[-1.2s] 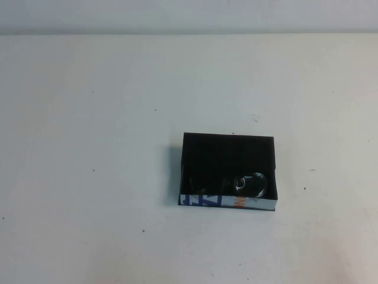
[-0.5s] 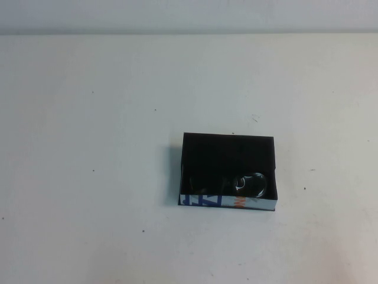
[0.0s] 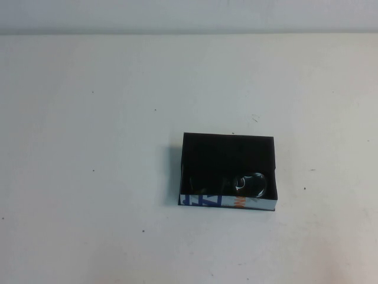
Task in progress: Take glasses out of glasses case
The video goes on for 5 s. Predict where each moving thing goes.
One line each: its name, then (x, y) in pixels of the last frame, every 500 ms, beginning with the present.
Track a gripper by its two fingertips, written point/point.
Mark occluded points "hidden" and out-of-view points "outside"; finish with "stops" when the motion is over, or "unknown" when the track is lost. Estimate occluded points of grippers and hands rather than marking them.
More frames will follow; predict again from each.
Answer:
black-framed glasses: (228, 185) (228, 185) (228, 185) (228, 186) (229, 188) (230, 192) (230, 192) (232, 172) (235, 152) (244, 142) (282, 170)
robot's right gripper: outside outside outside (363, 209)/(363, 209) (313, 138)/(313, 138) (264, 166)/(264, 166) (236, 185)/(237, 166) (228, 194)/(229, 179) (226, 194)/(227, 186) (238, 126)/(240, 124) (344, 180)/(346, 180)

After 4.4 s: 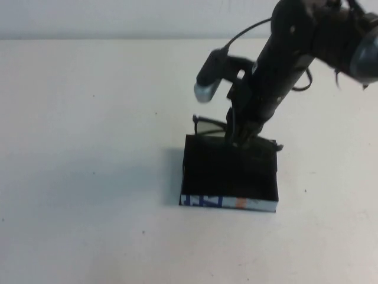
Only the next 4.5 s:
black-framed glasses: (237, 137) (274, 164) (311, 192) (333, 207) (331, 205) stops
robot's right gripper: (233, 143)/(233, 142) (326, 150)/(328, 150) (339, 196)/(341, 196) (333, 205)/(335, 205) (333, 183)/(353, 185) outside outside outside outside outside

